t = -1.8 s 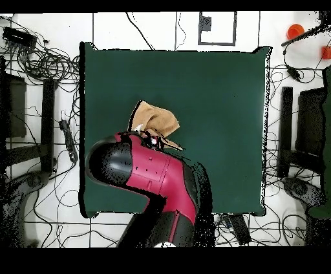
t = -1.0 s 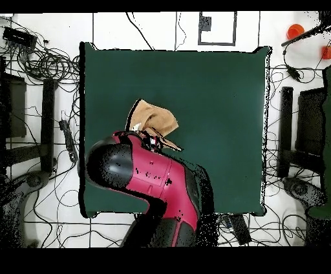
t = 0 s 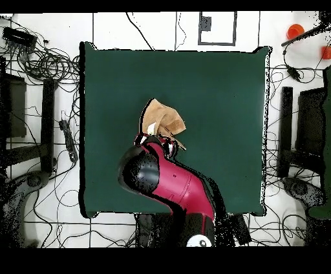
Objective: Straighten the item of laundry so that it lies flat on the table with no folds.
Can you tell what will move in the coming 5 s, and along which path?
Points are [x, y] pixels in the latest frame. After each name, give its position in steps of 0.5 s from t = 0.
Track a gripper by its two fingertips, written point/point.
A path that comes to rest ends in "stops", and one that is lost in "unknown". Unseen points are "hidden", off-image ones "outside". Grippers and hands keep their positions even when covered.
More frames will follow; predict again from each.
tan towel: [162, 125] [162, 125] [161, 124] [160, 124] [162, 125] [162, 125] [162, 126] [162, 126] [163, 128] [165, 133] [167, 137]
gripper: [162, 136]/[162, 136] [160, 136]/[160, 136] [157, 135]/[157, 135] [158, 135]/[158, 135] [162, 136]/[162, 136] [162, 138]/[162, 138] [162, 139]/[162, 139] [162, 138]/[162, 138] [167, 140]/[167, 140] [169, 146]/[169, 146] [176, 150]/[176, 150]

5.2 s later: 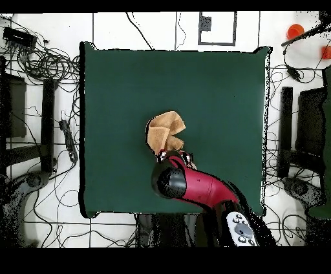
tan towel: [169, 138] [168, 136] [168, 134] [172, 130] [173, 129] [174, 129] [173, 128] [176, 126] [175, 129] stops
gripper: [176, 151]/[176, 151] [176, 149]/[176, 149] [176, 141]/[176, 141] [181, 135]/[181, 135] [183, 134]/[183, 134] [185, 132]/[185, 132] [184, 133]/[184, 133] [178, 129]/[179, 129] [175, 126]/[186, 127] stops

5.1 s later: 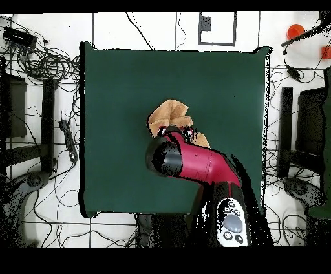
gripper: [175, 127]/[186, 128] [174, 126]/[185, 127] [170, 126]/[181, 126] [165, 124]/[176, 125] [163, 124]/[174, 124] [163, 123]/[174, 123] [163, 125]/[173, 125] [162, 127]/[173, 127] [167, 129]/[167, 129] [166, 129]/[166, 129] [163, 129]/[163, 129]

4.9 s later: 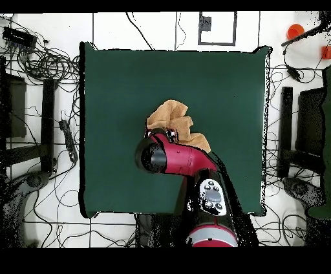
tan towel: [175, 129] [174, 129] [174, 128] [173, 128] [172, 129] [172, 132] [171, 133] [171, 133] [170, 134] [170, 134] [168, 136]
gripper: [165, 129]/[165, 129] [163, 129]/[163, 129] [161, 125]/[161, 125] [154, 124]/[154, 124] [150, 127]/[150, 127] [152, 133]/[152, 133] [151, 140]/[151, 140] [149, 142]/[149, 142] [146, 146]/[146, 146] [143, 150]/[143, 150] [138, 150]/[138, 150]

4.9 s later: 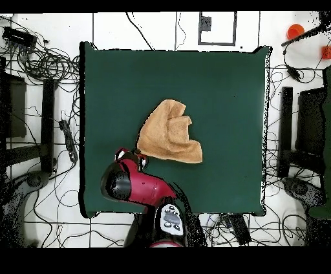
tan towel: [168, 135] [165, 138] [163, 140] [160, 142] [157, 143] [156, 143] [154, 144] stops
gripper: [138, 150]/[138, 150] [131, 152]/[131, 152] [129, 151]/[129, 151] [124, 152]/[124, 152] [120, 152]/[120, 152] [119, 151]/[119, 151] [117, 152]/[117, 152] [114, 151]/[115, 151] [110, 148]/[119, 153] [114, 149]/[123, 154] [132, 144]/[141, 150]

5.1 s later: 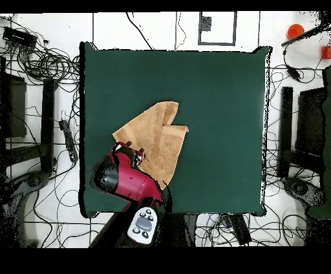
gripper: [133, 143]/[142, 149] [135, 139]/[144, 144] [136, 131]/[145, 136] [144, 129]/[153, 134] [151, 128]/[160, 133] [149, 129]/[158, 133] [147, 129]/[157, 133] [151, 127]/[160, 131] [150, 127]/[160, 131] [151, 126]/[160, 129] [157, 127]/[167, 130]

